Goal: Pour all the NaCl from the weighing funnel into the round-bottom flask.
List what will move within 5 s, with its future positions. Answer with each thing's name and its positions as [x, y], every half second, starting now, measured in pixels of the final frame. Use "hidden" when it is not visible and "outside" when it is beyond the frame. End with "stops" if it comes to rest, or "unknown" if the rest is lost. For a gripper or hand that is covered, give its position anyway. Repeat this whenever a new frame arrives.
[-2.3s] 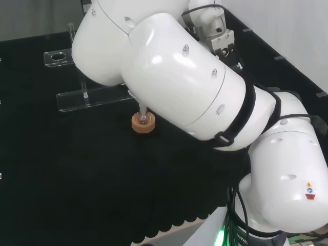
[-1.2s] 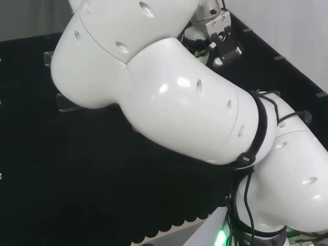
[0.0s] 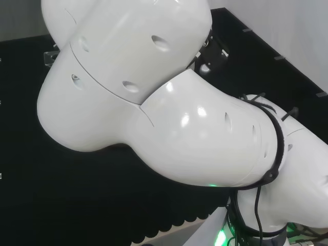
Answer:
glass weighing funnel: [206, 68] [199, 67] [193, 67] [191, 66] [190, 66] [188, 65] [187, 63] [186, 63] hidden hidden [179, 61]
robot's hand: [180, 75] [174, 76] [171, 76] [170, 74] [169, 72] [169, 72] [169, 70] [170, 69] [169, 69] stops

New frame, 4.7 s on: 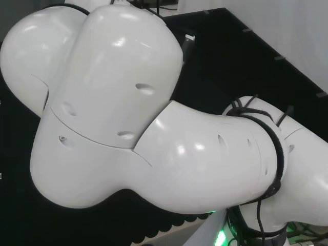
glass weighing funnel: [181, 61] [178, 61] [175, 61] hidden [166, 61] [166, 61] [163, 61] [161, 61] [160, 62] stops
robot's hand: [168, 68] [167, 68] [166, 67] [162, 67] [160, 66] [161, 65] [161, 63] [160, 63] [159, 63] stops

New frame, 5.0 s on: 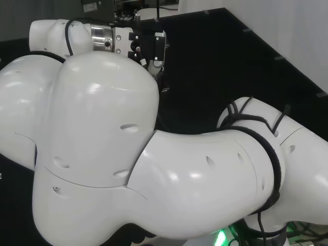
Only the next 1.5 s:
robot's hand: [157, 62] [158, 62] [162, 55] [170, 55]

